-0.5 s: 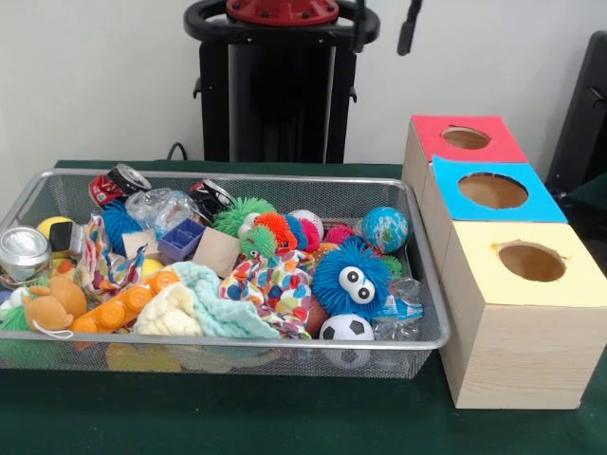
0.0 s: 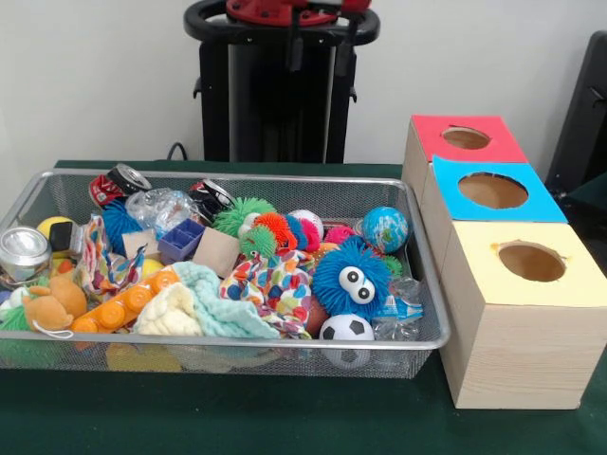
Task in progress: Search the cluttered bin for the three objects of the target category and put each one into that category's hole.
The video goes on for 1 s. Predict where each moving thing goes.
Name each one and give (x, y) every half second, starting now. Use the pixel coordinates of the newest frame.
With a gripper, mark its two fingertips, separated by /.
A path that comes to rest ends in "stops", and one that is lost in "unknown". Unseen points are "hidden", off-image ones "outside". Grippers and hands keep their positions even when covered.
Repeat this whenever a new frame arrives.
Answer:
gripper: (333, 70)/(297, 67) (298, 98)/(261, 95) (289, 130)/(253, 129)

